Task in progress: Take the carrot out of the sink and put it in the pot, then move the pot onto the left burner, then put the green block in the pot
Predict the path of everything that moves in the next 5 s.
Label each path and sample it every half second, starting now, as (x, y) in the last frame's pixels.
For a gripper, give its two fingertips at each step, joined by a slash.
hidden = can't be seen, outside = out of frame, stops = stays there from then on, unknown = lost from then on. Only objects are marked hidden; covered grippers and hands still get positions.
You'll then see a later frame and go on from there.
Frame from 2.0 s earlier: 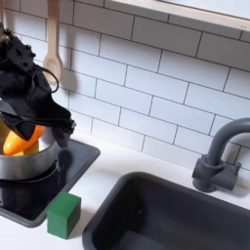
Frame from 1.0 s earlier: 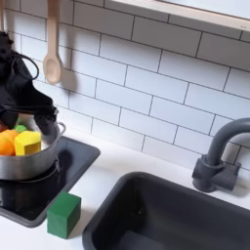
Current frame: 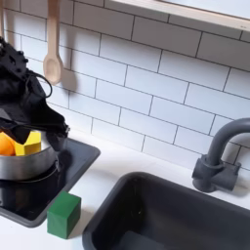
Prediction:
orange toy carrot: (9, 141) (9, 141) (10, 140) (10, 140) (10, 140) (10, 140) (8, 141) (3, 142) (3, 139) (3, 136) hidden
silver metal pot: (27, 148) (26, 147) (26, 146) (25, 145) (24, 144) (24, 144) (23, 145) (20, 145) (20, 142) (17, 137) (9, 133)
yellow block: (28, 144) (29, 144) (33, 144) (34, 144) (34, 144) (35, 143) (30, 143) (21, 141) (21, 138) (17, 133) (2, 130)
gripper: (27, 134)/(57, 138) (24, 148)/(54, 153) (25, 135)/(53, 143) (27, 136)/(55, 143) (28, 143)/(55, 150) (31, 143)/(58, 151) (37, 145)/(50, 148) (43, 146)/(44, 146) (43, 143)/(44, 143) (38, 136)/(39, 136) (24, 132)/(25, 132)

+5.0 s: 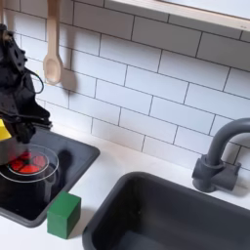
silver metal pot: (9, 133) (5, 128) (4, 124) (3, 123) stops
gripper: (24, 132)/(25, 132) (13, 126)/(13, 127) (9, 122)/(10, 122) (6, 119)/(7, 119) outside/(16, 122) outside/(20, 94) outside/(5, 92) outside outside outside outside

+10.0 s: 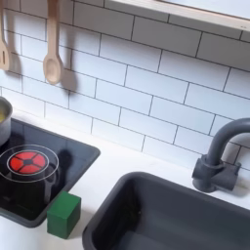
green block: (64, 215) (64, 215) (64, 215) (64, 215) (64, 215) (64, 215) (64, 215) (61, 213) (58, 216) (59, 223) (59, 224)
gripper: outside (1, 167)/(1, 167) (42, 186)/(50, 188) (58, 175)/(92, 181) (67, 162)/(102, 167) (70, 173)/(104, 180) (71, 180)/(104, 188) (61, 185)/(94, 194) (51, 196)/(84, 204) (57, 178)/(91, 185) (60, 183)/(94, 192)

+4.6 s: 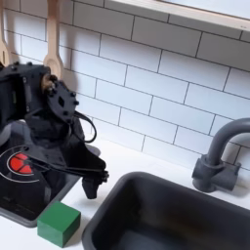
green block: (59, 224) (59, 224) (59, 224) (59, 224) (59, 224) (59, 224) (59, 224) (59, 224) (60, 224) (59, 221) (51, 197)
gripper: (58, 179)/(92, 186) (58, 185)/(93, 193) (38, 191)/(72, 201) (33, 198)/(66, 208) (42, 204)/(75, 214) (45, 210)/(78, 221) (45, 213)/(77, 225) (45, 215)/(78, 226) (48, 215)/(76, 224) (50, 215)/(74, 222) (47, 187)/(71, 193)

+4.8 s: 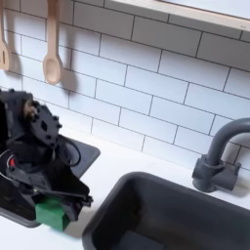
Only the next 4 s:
green block: (56, 210) (43, 179) (31, 148) (12, 127) hidden hidden hidden hidden hidden
gripper: (48, 202)/(72, 209) (41, 166)/(66, 170) (26, 138)/(50, 140) (8, 122)/(31, 122) outside/(6, 105) outside outside outside outside

